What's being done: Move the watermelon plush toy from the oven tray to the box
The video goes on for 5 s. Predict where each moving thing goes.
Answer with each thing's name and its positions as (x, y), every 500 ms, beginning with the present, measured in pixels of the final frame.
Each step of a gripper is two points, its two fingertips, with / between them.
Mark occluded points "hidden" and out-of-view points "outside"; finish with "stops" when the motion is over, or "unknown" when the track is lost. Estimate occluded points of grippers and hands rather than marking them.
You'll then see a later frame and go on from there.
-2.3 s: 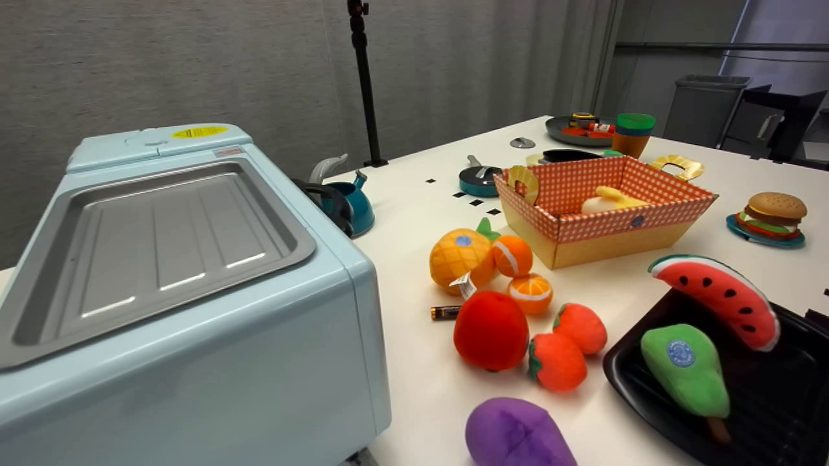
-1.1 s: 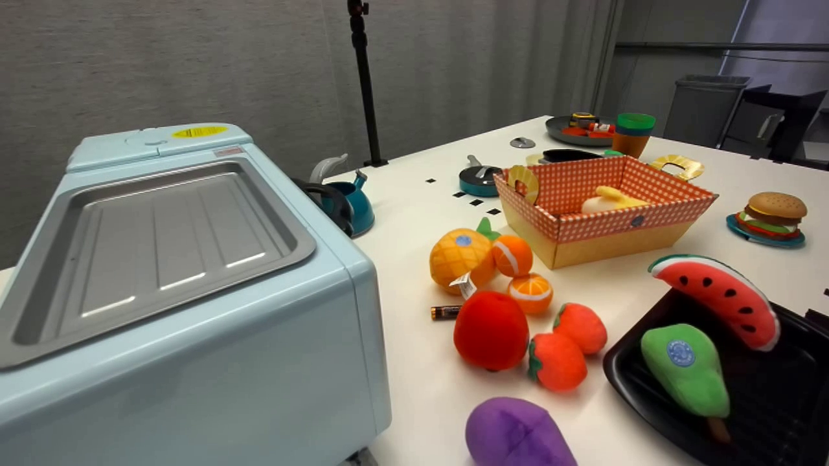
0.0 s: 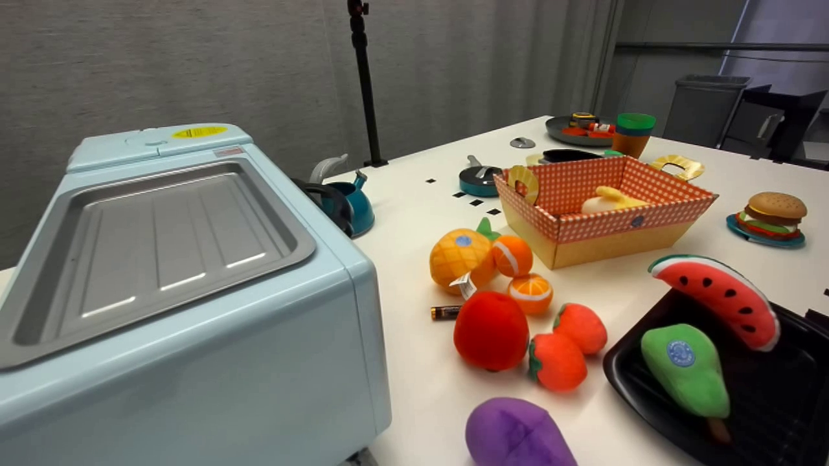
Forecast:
watermelon slice plush toy: (720, 298) (720, 298) (720, 298) (718, 300) (715, 303) (694, 260) (670, 211) (612, 105) (595, 74) (569, 170) (565, 197)
gripper: outside outside (801, 247)/(813, 280) (757, 294)/(771, 337) (715, 300)/(726, 338) (705, 297)/(708, 310) (664, 223)/(666, 229) (606, 117)/(606, 122) (593, 86)/(591, 92) (592, 94)/(581, 118) (593, 92)/(574, 121)

